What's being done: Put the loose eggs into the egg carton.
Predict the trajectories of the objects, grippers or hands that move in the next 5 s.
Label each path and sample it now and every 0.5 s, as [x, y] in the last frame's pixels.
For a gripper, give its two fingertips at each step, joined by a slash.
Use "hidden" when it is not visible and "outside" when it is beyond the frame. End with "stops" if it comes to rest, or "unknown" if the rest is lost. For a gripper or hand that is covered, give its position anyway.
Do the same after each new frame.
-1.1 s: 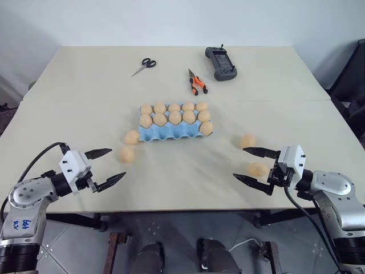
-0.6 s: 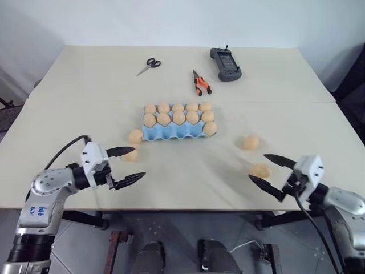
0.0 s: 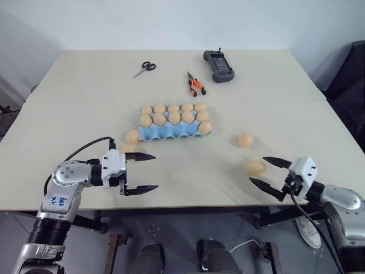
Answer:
brown egg: [255, 167] [227, 145] [197, 123] [190, 125] [193, 128] [187, 128] [189, 128] [186, 127] stops
brown egg: [246, 140] hidden hidden hidden [248, 141] [242, 139] [245, 139] [232, 132] [180, 117] [170, 129] [170, 129]
brown egg: [128, 152] [125, 154] [122, 155] [126, 153] [131, 151] [127, 154] [126, 154] [124, 154] [119, 155] stops
brown egg: [132, 137] [130, 138] [127, 138] [130, 137] [135, 135] [130, 138] [130, 137] [128, 137] [124, 138] stops
left gripper: [156, 158]/[159, 186] [143, 153]/[150, 179] [129, 147]/[141, 169] [125, 146]/[139, 167] [137, 142]/[150, 165] [150, 144]/[160, 168] [149, 146]/[159, 169] [139, 147]/[152, 169] [113, 148]/[131, 166] [108, 149]/[127, 166] [80, 157]/[101, 175]
right gripper: [262, 158]/[249, 178] [229, 136]/[217, 151] [196, 114]/[186, 126] [197, 115]/[185, 131] [246, 140]/[229, 157] [283, 150]/[260, 163] [264, 130]/[246, 140] [235, 125]/[222, 134] [183, 108]/[171, 122] [169, 111]/[158, 132] [225, 142]/[217, 167]

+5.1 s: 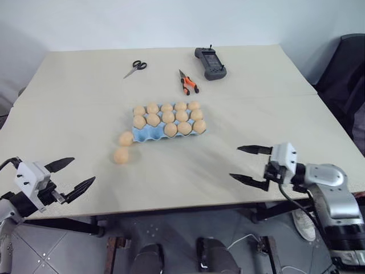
brown egg: [121, 155] [124, 154] [125, 155] [135, 140] [145, 134] [155, 132] [160, 130] [159, 131] [158, 131] [161, 130] [163, 130]
brown egg: [126, 139] [129, 138] [128, 138] [133, 138] [133, 137] [131, 137] [130, 137] [130, 137] [128, 136] [122, 130] [131, 127]
left gripper: [75, 158]/[96, 176] [97, 157]/[116, 171] [118, 151]/[137, 160] [131, 136]/[146, 143] [116, 139]/[133, 149] [95, 147]/[114, 161] [81, 148]/[103, 163] [94, 136]/[115, 148] [117, 128]/[133, 138] [118, 124]/[132, 130] [129, 119]/[142, 128]
right gripper: [237, 148]/[229, 174] [242, 146]/[232, 171] [237, 147]/[227, 173] [233, 149]/[224, 175] [230, 149]/[220, 175] [226, 148]/[217, 174] [224, 148]/[215, 174] [225, 147]/[215, 174] [226, 144]/[215, 170] stops

